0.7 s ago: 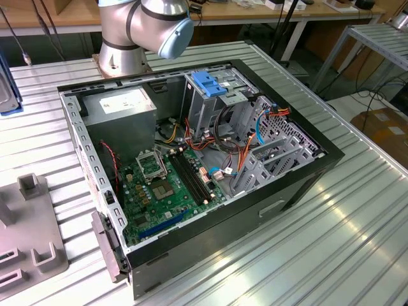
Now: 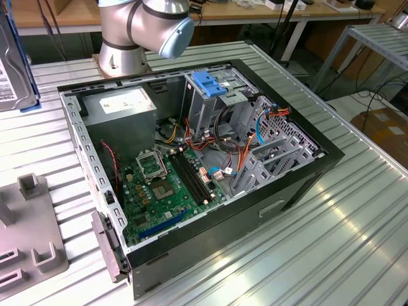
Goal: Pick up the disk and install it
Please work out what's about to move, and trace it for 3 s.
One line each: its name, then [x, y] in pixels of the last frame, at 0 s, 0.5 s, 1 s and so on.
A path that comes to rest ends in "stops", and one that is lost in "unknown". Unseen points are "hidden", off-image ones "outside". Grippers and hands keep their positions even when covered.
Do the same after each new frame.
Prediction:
hard disk in blue caddy: [11, 64] [15, 60] [18, 57] [22, 56] [26, 55] [30, 54] [34, 54]

